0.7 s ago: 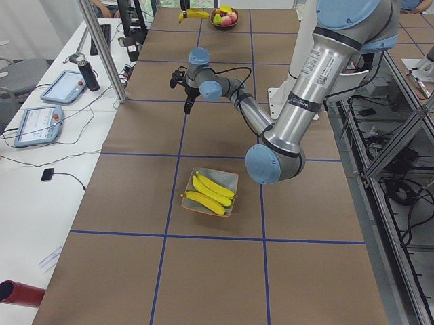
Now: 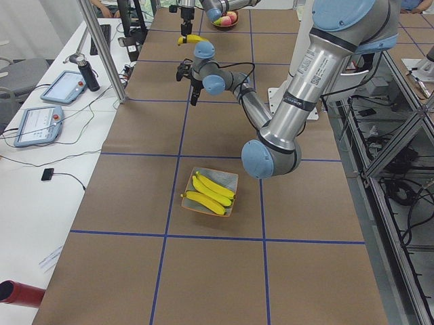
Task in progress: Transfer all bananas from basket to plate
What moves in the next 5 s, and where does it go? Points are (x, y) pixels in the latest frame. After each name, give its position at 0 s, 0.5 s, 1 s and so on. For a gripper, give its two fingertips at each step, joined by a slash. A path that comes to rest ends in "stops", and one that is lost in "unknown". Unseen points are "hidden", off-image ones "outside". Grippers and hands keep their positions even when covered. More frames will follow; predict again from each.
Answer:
yellow banana: (193, 39) (197, 50) (200, 61) (202, 64) (202, 64) (202, 64) (198, 72) (192, 93) (191, 125) (201, 158) (204, 174)
robot's left gripper: (194, 105)/(198, 91) (203, 85)/(208, 70) (207, 73)/(213, 58) (205, 71)/(211, 56) (204, 71)/(209, 59) (205, 70)/(207, 63) (203, 74)/(206, 67) (192, 102)/(197, 95) (192, 135)/(199, 129) (199, 154)/(208, 151) (198, 169)/(208, 168)
robot's right gripper: (185, 44)/(188, 43) (187, 56)/(190, 56) (191, 64)/(195, 65) (193, 67)/(198, 68) (195, 66)/(199, 67) (195, 65)/(200, 66) (193, 52)/(202, 58) (192, 47)/(200, 51) (194, 49)/(200, 51) stops

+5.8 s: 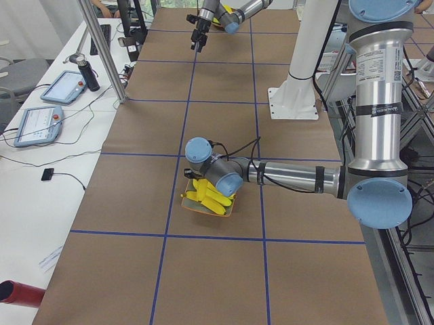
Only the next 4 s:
robot's left gripper: (199, 179)/(208, 179) (199, 185)/(209, 185) (193, 183)/(214, 183) (191, 172)/(211, 166) (181, 163)/(196, 150) (163, 160)/(176, 145) (163, 171)/(174, 155) (166, 178)/(176, 161) (169, 179)/(176, 161)
robot's right gripper: (193, 50)/(199, 53) (193, 50)/(199, 52) (193, 49)/(199, 52) (191, 45)/(198, 48) (194, 35)/(197, 35) (196, 22)/(196, 19) (197, 13)/(196, 8) (198, 9)/(196, 3) (199, 9)/(198, 4)

